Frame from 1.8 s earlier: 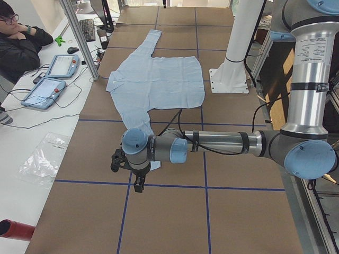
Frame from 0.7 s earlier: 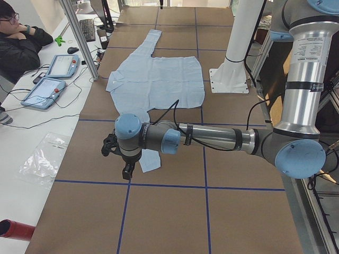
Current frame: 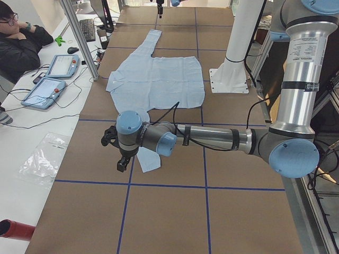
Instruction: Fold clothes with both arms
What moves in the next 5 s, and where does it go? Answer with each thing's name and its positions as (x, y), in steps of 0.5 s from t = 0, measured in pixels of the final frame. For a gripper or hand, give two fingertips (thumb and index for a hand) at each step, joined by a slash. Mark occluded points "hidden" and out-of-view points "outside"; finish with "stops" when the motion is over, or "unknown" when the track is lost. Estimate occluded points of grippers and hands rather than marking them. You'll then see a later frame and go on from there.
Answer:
robot's right gripper: (161, 18)/(159, 14) (158, 25)/(156, 21) (158, 30)/(156, 26) (158, 32)/(157, 28) (159, 33)/(158, 30) stops

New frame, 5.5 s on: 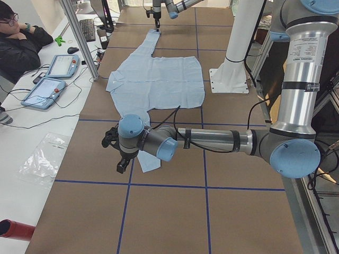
hand on the left: (18, 35)/(26, 39) (19, 34)/(27, 38) (19, 33)/(27, 38) (16, 31)/(25, 36) (14, 29)/(23, 34) (16, 29)/(23, 31) (18, 30)/(25, 30) (20, 32)/(27, 31) (20, 31)/(28, 30) (19, 30)/(26, 27) (18, 29)/(24, 23)
hand on the right: (16, 24)/(12, 24) (16, 25)/(12, 24) (16, 25)/(12, 24) (18, 22)/(14, 20) (19, 19)/(16, 16) (34, 40)/(34, 41) (42, 52)/(43, 55) (43, 52)/(45, 56) stops
robot's left gripper: (124, 169)/(134, 154) (123, 169)/(133, 153) (123, 169)/(133, 153) (124, 171)/(133, 155) (125, 176)/(134, 160) (125, 178)/(134, 161) (125, 178)/(134, 161) (123, 176)/(132, 159) (127, 171)/(131, 154) (144, 169)/(144, 153) (155, 168)/(153, 153)
robot's right gripper: (158, 32)/(158, 32) (155, 27)/(155, 27) (148, 26)/(148, 26) (142, 46)/(142, 45) (137, 64)/(137, 64) (141, 74)/(141, 74) (145, 83)/(144, 81) (146, 84)/(144, 78) (144, 72)/(144, 65) (145, 57)/(145, 50) (147, 50)/(146, 44)

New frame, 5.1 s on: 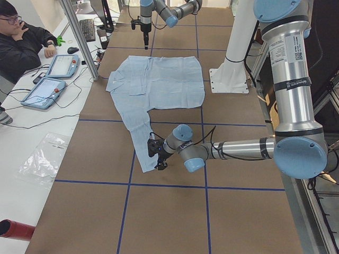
light blue long-sleeved shirt: (153, 91) (153, 91) (153, 91) (153, 91) (153, 91) (153, 91) (153, 91) (153, 89) (154, 87) (155, 85) (156, 84)
robot's left gripper: (155, 168)/(154, 154) (157, 169)/(155, 157) (158, 171)/(156, 161) (159, 170)/(158, 161) (159, 169)/(158, 163) (158, 165)/(158, 164) (157, 150)/(157, 149) (143, 114)/(143, 114) (133, 86)/(133, 86) (134, 67)/(134, 67) (141, 61)/(141, 61)
robot's right gripper: (147, 50)/(146, 44) (147, 49)/(146, 43) (147, 49)/(146, 43) (147, 49)/(146, 43) (147, 49)/(146, 43) (146, 48)/(146, 42) (148, 46)/(148, 41) (151, 44)/(151, 38) (151, 38)/(151, 32) (152, 35)/(153, 29) (153, 34)/(153, 29)

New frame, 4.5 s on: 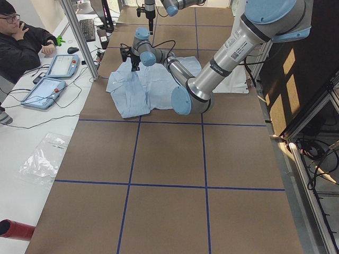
robot's left gripper: (135, 66)/(134, 66) (141, 61)/(141, 61) (146, 61)/(146, 61) (149, 61)/(149, 60) (154, 58)/(153, 52) (153, 69)/(152, 58) (158, 77)/(158, 66) (165, 81)/(165, 69) stops
robot's right gripper: (152, 34)/(153, 29) (153, 34)/(153, 29) (153, 34)/(153, 29) (153, 35)/(153, 29) (153, 34)/(153, 29) (154, 34)/(155, 28) (165, 40)/(165, 35) (179, 51)/(178, 46) (190, 58)/(189, 53) (193, 60)/(192, 55) (193, 59)/(192, 57)

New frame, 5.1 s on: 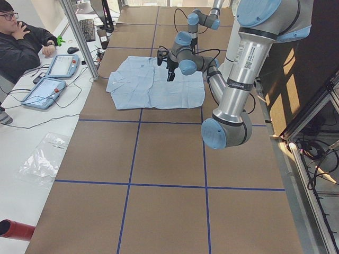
robot's left gripper: (168, 81)/(168, 70) (168, 81)/(168, 69) (168, 81)/(168, 69) (168, 81)/(168, 70) (168, 82)/(168, 71) (181, 90)/(179, 79) (198, 101)/(195, 92) (200, 107)/(196, 99) (200, 108)/(197, 101) stops
robot's right gripper: (193, 59)/(192, 57) (193, 59)/(193, 57) (193, 59)/(193, 56) (194, 59)/(193, 57) (194, 57)/(194, 57) (194, 56)/(194, 56) (194, 55)/(194, 55) (194, 54)/(194, 54) stops

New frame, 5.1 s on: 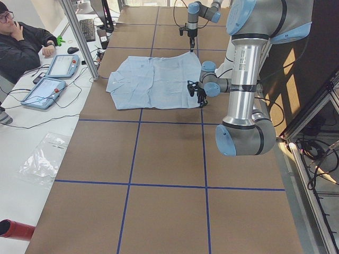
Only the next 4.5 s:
light blue long-sleeved shirt: (156, 83) (156, 83) (156, 83) (156, 83) (155, 83) (153, 82) (152, 82) (150, 82) (149, 82) (144, 83)
hand on the left: (12, 28)/(15, 22) (12, 28)/(15, 22) (12, 28)/(15, 22) (12, 28)/(15, 22) (12, 28)/(15, 23) (14, 30)/(18, 24) (15, 32)/(20, 26) (15, 34)/(21, 28) (15, 34)/(20, 30) (15, 35)/(21, 31)
robot's left gripper: (201, 108)/(199, 103) (201, 108)/(199, 104) (200, 107)/(199, 105) (199, 102)/(199, 102) (195, 100)/(195, 100) (191, 101)/(191, 101) (189, 99)/(189, 99) (188, 96)/(188, 96) (179, 89)/(179, 89) (162, 89)/(162, 89)
robot's right gripper: (192, 52)/(192, 52) (191, 52)/(191, 52) (191, 52)/(191, 52) (190, 51)/(190, 51) (188, 49)/(188, 49) (186, 47)/(186, 47) (182, 43)/(182, 43) (180, 41)/(180, 41) (177, 40)/(177, 40) (164, 39)/(164, 39)

